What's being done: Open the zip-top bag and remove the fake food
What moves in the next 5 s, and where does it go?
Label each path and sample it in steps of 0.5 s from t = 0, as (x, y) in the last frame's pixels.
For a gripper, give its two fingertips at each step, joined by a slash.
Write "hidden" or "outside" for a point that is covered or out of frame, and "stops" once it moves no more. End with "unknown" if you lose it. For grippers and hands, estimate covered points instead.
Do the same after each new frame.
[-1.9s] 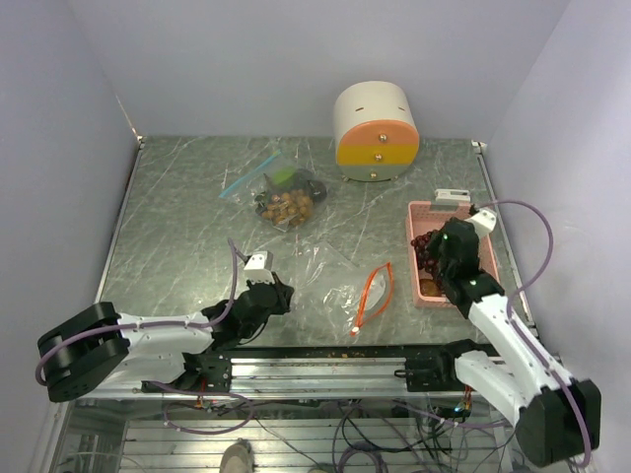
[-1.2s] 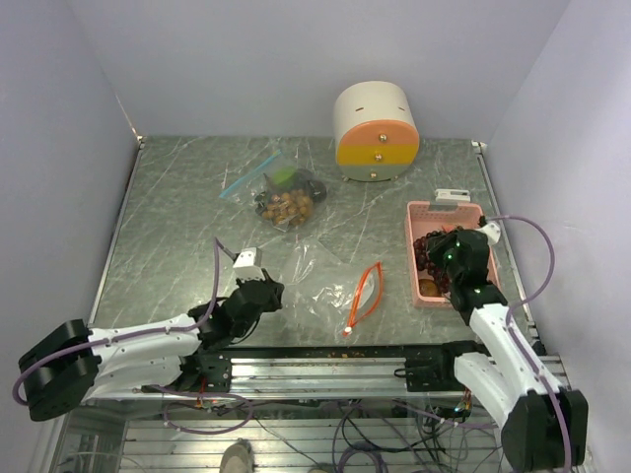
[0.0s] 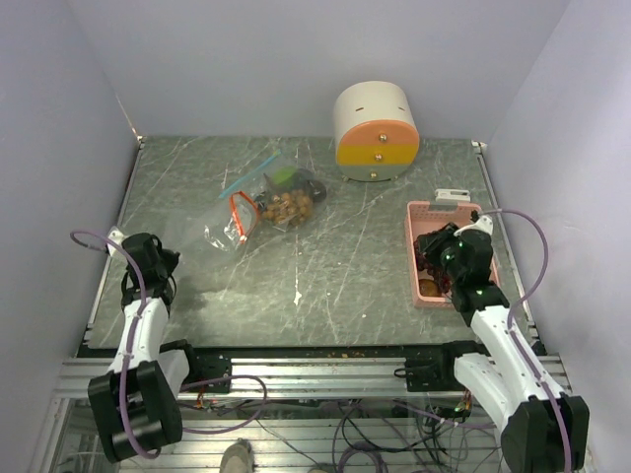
empty clear bag with orange zip: (217, 230) (219, 241) (219, 242) (221, 244) (226, 250) (234, 267) (227, 243) (214, 235) (208, 227) stops
blue-zip bag of fake food: (281, 192) (281, 192) (280, 193) (280, 199) (284, 208) (315, 251) (317, 252) (317, 252) (317, 251) (316, 255) (315, 257)
robot's left gripper: (170, 253)/(170, 253) (153, 256)/(167, 233) (166, 249)/(181, 233) (189, 252)/(203, 237) (226, 255)/(243, 244) (226, 268)/(244, 253) (202, 245)/(220, 227) (191, 217)/(214, 201) (200, 254)/(223, 238) (207, 258)/(228, 244) (218, 260)/(239, 247)
robot's right gripper: (419, 236)/(424, 239) (356, 227)/(372, 229) (278, 209)/(299, 203) (266, 197)/(285, 191) (285, 222)/(302, 218) (321, 260)/(338, 256) (340, 252)/(356, 249) (357, 261)/(360, 261) (300, 289)/(303, 288) (327, 230)/(337, 229) (347, 278)/(356, 277)

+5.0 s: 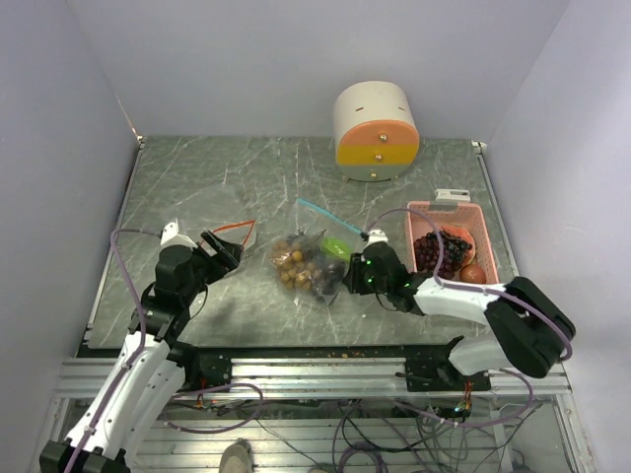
blue-zip bag of fake food: (314, 257) (309, 248) (309, 246) (308, 246) (306, 246) (307, 246) (311, 246) (312, 245) (309, 242) (304, 237) (310, 238)
robot's left gripper: (220, 260)/(241, 248) (256, 271)/(281, 264) (273, 274)/(300, 270) (279, 271)/(306, 267) (279, 268)/(305, 265) (280, 269)/(307, 265) (285, 262)/(311, 263) (281, 252)/(308, 254) (279, 254)/(306, 256) (276, 257)/(303, 259) (269, 256)/(298, 257)
robot's right gripper: (343, 281)/(352, 280) (287, 288)/(296, 284) (350, 248)/(369, 248) (346, 259)/(363, 260) (345, 264)/(354, 265) (348, 262)/(349, 262) (341, 207)/(342, 207) (328, 234)/(354, 227) (324, 243)/(334, 241) (322, 242)/(323, 242) (330, 215)/(331, 214)

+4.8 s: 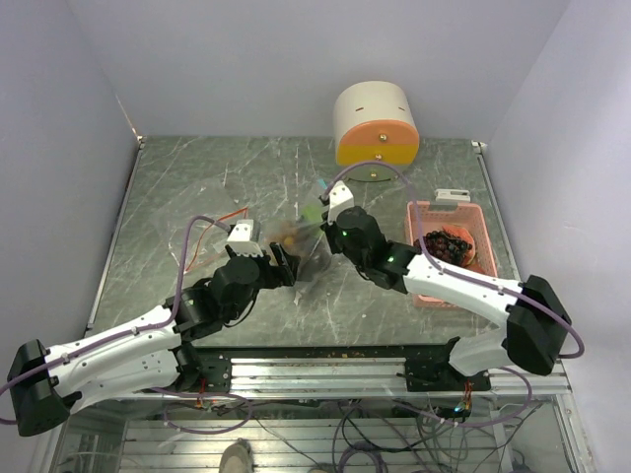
blue-zip bag of fake food: (306, 237) (319, 240) (324, 256) (324, 265) (326, 270) (324, 279) (320, 281) (319, 282) (320, 285) (317, 285) (313, 284)
robot's left gripper: (270, 256)/(298, 257) (269, 256)/(298, 257) (261, 251)/(292, 249) (256, 217)/(284, 212) (285, 215)/(308, 216) (296, 214)/(314, 215) (311, 220)/(311, 220) (301, 225)/(301, 225) (296, 225)/(296, 225) (288, 227)/(288, 227) (283, 227)/(283, 227)
robot's right gripper: (327, 226)/(328, 225) (324, 225)/(325, 224) (336, 264)/(337, 263) (336, 272)/(337, 271) (337, 273)/(338, 272) (337, 276)/(338, 275) (338, 275)/(339, 274) (336, 273)/(356, 256) (359, 237)/(388, 233) (352, 272)/(362, 269) (360, 264)/(361, 264)

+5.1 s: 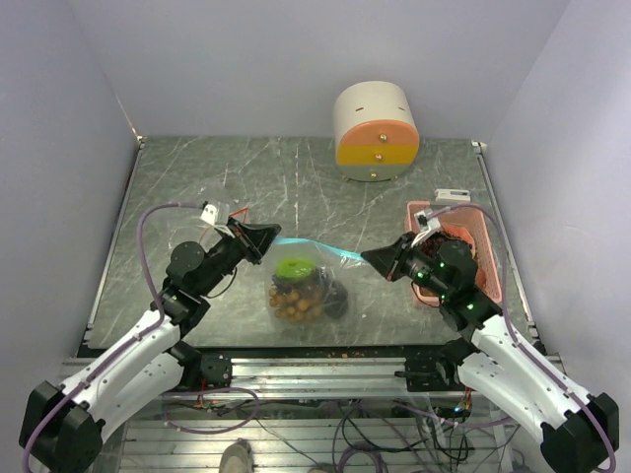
blue-zip bag of fake food: (312, 282) (326, 264) (339, 250) (345, 251) (358, 256) (362, 256) (360, 256) (341, 242) (341, 246) (343, 255) (344, 259)
robot's left gripper: (278, 226)/(278, 226) (261, 227)/(261, 227) (256, 200)/(272, 205) (320, 227)/(339, 241) (314, 221)/(334, 234) (310, 223)/(330, 235) (311, 224)/(330, 235) (303, 224)/(323, 233) (286, 224)/(307, 227) (297, 214)/(319, 215) (323, 219)/(342, 220)
robot's right gripper: (364, 252)/(365, 252) (377, 224)/(379, 224) (370, 229)/(371, 229) (365, 234)/(367, 233) (363, 260)/(383, 258) (383, 257)/(406, 263) (360, 272)/(384, 282) (325, 264)/(344, 266) (343, 263)/(344, 263) (339, 278)/(364, 269) (361, 281)/(363, 281)

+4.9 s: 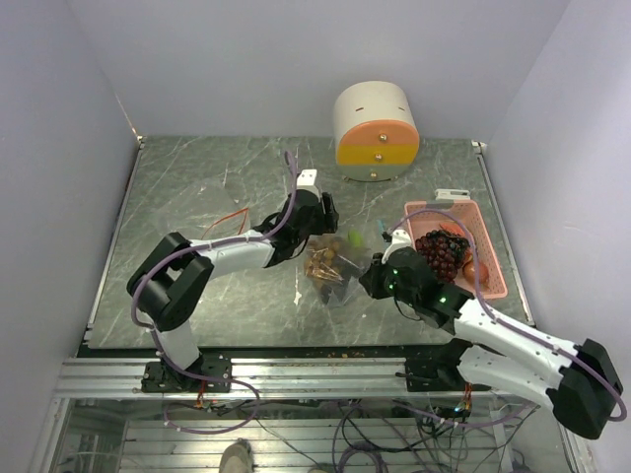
blue-zip bag of fake food: (344, 259) (344, 257) (340, 252) (341, 251) (343, 257) (345, 262) (342, 270) (337, 275) (335, 274) (336, 272) (332, 281)
robot's left gripper: (320, 217)/(339, 218) (323, 240)/(343, 243) (313, 256)/(333, 258) (308, 233)/(329, 234) (326, 241)/(346, 242) (334, 268)/(354, 269) (327, 279)/(346, 280) (317, 283)/(336, 283) (315, 286)/(335, 286) (311, 284)/(334, 288) (303, 275)/(326, 279)
robot's right gripper: (360, 278)/(363, 278) (365, 277)/(367, 277) (349, 250)/(355, 250) (342, 281)/(352, 279) (340, 301)/(343, 301) (348, 286)/(354, 284) (367, 249)/(394, 254) (353, 254)/(377, 259) (360, 246)/(362, 246) (360, 241)/(360, 240) (352, 263)/(352, 262)

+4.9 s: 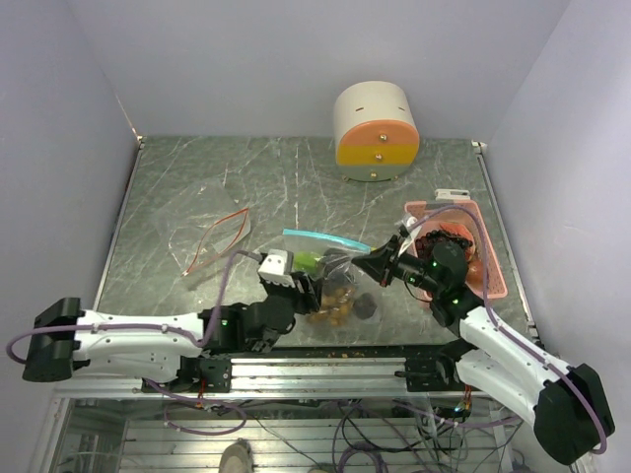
blue-zip bag of fake food: (332, 280) (331, 291) (331, 294) (332, 296) (333, 296) (333, 298) (333, 302) (333, 301) (335, 278) (327, 274) (323, 278)
robot's left gripper: (300, 272)/(323, 276) (324, 297)/(346, 304) (321, 304)/(342, 307) (325, 308)/(346, 311) (325, 310)/(345, 314) (318, 308)/(341, 314) (316, 268)/(337, 280) (326, 245)/(346, 261) (323, 227)/(342, 247) (333, 238)/(340, 262) (346, 260)/(344, 278)
robot's right gripper: (352, 260)/(353, 259) (347, 272)/(348, 271) (348, 268)/(356, 260) (346, 264)/(357, 258) (346, 257)/(358, 252) (356, 256)/(356, 255) (351, 266)/(352, 265) (346, 254)/(346, 252) (343, 258)/(343, 257) (341, 268)/(341, 267) (340, 274)/(340, 272)

